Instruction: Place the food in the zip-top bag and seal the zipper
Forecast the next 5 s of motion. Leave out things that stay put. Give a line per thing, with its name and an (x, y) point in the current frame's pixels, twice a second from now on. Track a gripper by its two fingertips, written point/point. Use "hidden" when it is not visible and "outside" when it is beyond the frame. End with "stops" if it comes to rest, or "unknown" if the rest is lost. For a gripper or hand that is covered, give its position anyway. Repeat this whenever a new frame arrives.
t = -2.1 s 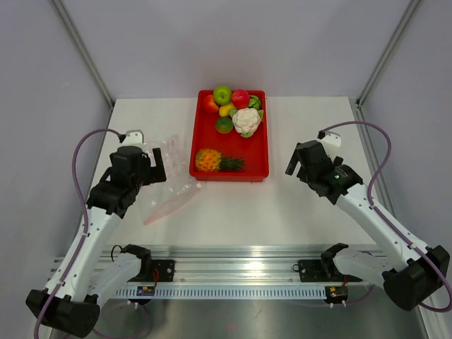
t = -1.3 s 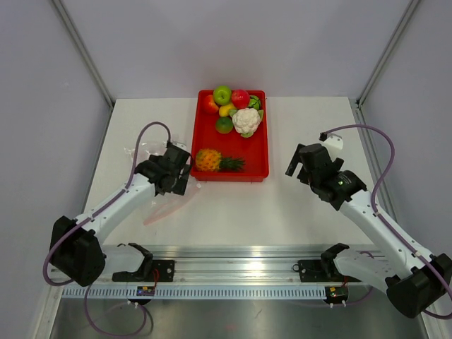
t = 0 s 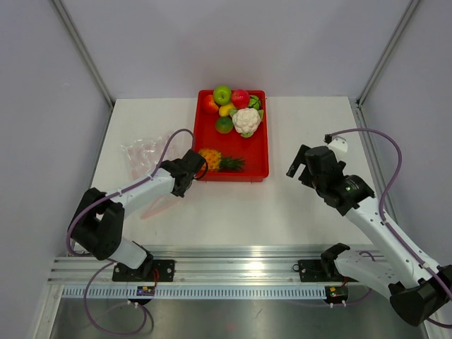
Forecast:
clear zip-top bag: (157, 172) (162, 170) (170, 168) (181, 165) (187, 160) (192, 154) (188, 152) (177, 145) (174, 151) (173, 155) (175, 155)
robot's left gripper: (170, 189)/(171, 190) (169, 175)/(169, 175) (179, 162)/(179, 162) (189, 162)/(189, 162) (175, 156)/(175, 156) (182, 161)/(195, 161) (187, 166)/(187, 166) (168, 151)/(168, 151) (171, 158)/(171, 158) (175, 156)/(175, 156) (177, 157)/(177, 157)
robot's right gripper: (292, 167)/(316, 177) (279, 168)/(302, 176) (217, 161)/(240, 162) (194, 167)/(210, 166) (205, 168)/(205, 168) (199, 162)/(199, 162) (199, 165)/(199, 165) (204, 157)/(204, 157) (196, 152)/(202, 152) (197, 160)/(208, 161) (197, 154)/(207, 155)

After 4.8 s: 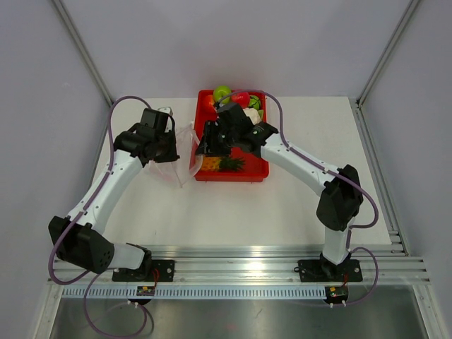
robot's right gripper: (197, 153)/(206, 154) (204, 158)/(206, 158) (198, 156)/(198, 156) (192, 150)/(192, 150) (201, 147)/(201, 147) (208, 147)/(223, 148) (247, 122)/(262, 126) (234, 122)/(250, 125) (216, 124)/(236, 125) (212, 127)/(232, 126) (215, 128)/(229, 127)

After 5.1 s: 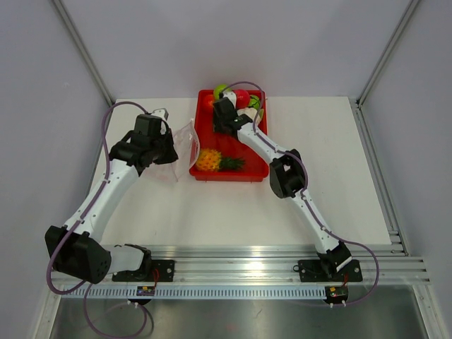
red apple: (240, 99) (240, 99) hidden (240, 99) (240, 99) (239, 107) (239, 124) (243, 128) (244, 127) (245, 125) (247, 124)
white cauliflower: (246, 121) (246, 121) (246, 121) (246, 122) (246, 123) (246, 130) (247, 145) (248, 150) stops
robot's right gripper: (217, 128)/(227, 128) (218, 119)/(233, 121) (236, 122)/(252, 125) (240, 131)/(251, 136) (246, 139)/(246, 139) (250, 144)/(250, 144) (244, 152)/(254, 154) (231, 121)/(252, 123) (238, 130)/(258, 131) (241, 128)/(260, 129) (240, 126)/(257, 129)

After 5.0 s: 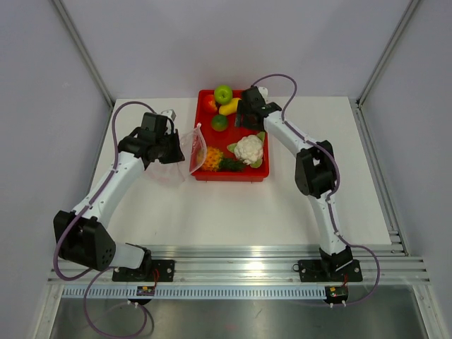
clear zip-top bag: (177, 157) (179, 154) (181, 153) (182, 153) (178, 148) (175, 143) stops
red apple: (247, 124) (225, 127) (208, 137) (192, 153) (171, 161) (166, 159) (167, 157) (167, 158) stops
robot's left gripper: (184, 158)/(184, 158) (186, 153)/(186, 153) (190, 154)/(190, 154) (189, 152)/(189, 152) (181, 142)/(181, 142) (177, 136)/(177, 136) (177, 137)/(177, 137) (177, 137)/(177, 137) (177, 138)/(177, 138) (178, 139)/(178, 139) (180, 141)/(180, 141)
robot's right gripper: (240, 125)/(257, 128) (219, 119)/(239, 121) (196, 134)/(216, 134) (192, 139)/(215, 139) (213, 125)/(234, 129) (212, 127)/(233, 130) (213, 125)/(234, 126) (211, 122)/(230, 125) (212, 121)/(230, 126) (217, 126)/(231, 132) (224, 115)/(239, 122)

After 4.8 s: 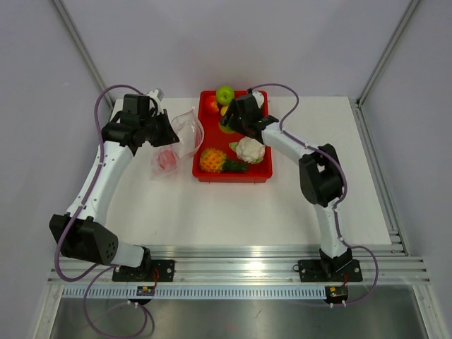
red apple: (167, 160) (163, 162) (163, 162) (160, 166) (160, 168) (162, 164) (161, 163) (162, 167) stops
green-yellow mango: (227, 126) (210, 124) (191, 136) (175, 155) (175, 156) (176, 147) (175, 149) stops
toy pineapple: (222, 162) (222, 162) (222, 162) (222, 162) (222, 162) (222, 162) (222, 162) (222, 162) (222, 162) (222, 156) (219, 133)
robot's left gripper: (179, 139)/(179, 139) (182, 144)/(182, 144) (182, 144)/(182, 144) (180, 143)/(180, 143) (180, 144)/(180, 144) (165, 131)/(165, 131) (174, 152)/(174, 152) (175, 145)/(175, 145) stops
robot's right gripper: (222, 122)/(237, 128) (208, 121)/(225, 124) (184, 137)/(203, 136) (188, 137)/(211, 137) (199, 143)/(215, 142) (195, 128)/(195, 128) (195, 142)/(206, 142) (232, 131)/(251, 133) (237, 157)/(253, 163) (236, 162)/(237, 162) (235, 126)/(235, 126)

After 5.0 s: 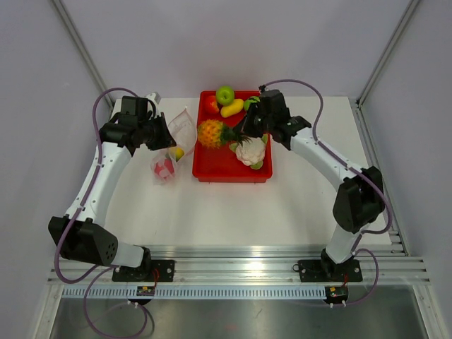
clear zip-top bag: (173, 145) (174, 145) (174, 147) (172, 153) (176, 152) (168, 165) (180, 159) (184, 162) (182, 164) (184, 161) (183, 160)
red apple: (164, 168) (165, 169) (165, 169) (161, 174) (166, 172) (158, 185) (171, 181) (172, 185) (163, 186) (166, 185) (166, 183)
green-yellow mango: (175, 153) (176, 153) (177, 153) (170, 160) (178, 156) (164, 169) (175, 165) stops
toy pineapple: (220, 134) (216, 110) (197, 129) (202, 141) (197, 128) (198, 151) (199, 141) (192, 158) (185, 168) (187, 166) (187, 164)
robot's left gripper: (175, 143)/(175, 143) (177, 144)/(177, 144) (177, 144)/(177, 144) (178, 144)/(178, 144) (180, 145)/(180, 145) (182, 143)/(182, 143) (188, 145)/(188, 145) (190, 143)/(190, 143) stops
robot's right gripper: (235, 130)/(235, 130) (235, 108)/(235, 108) (216, 122)/(216, 122) (219, 132)/(219, 132) (211, 118)/(211, 118) (215, 145)/(215, 145) (204, 129)/(204, 129) (200, 152)/(200, 152) (189, 160)/(193, 159) (203, 154)/(218, 151) (215, 155)/(217, 155)

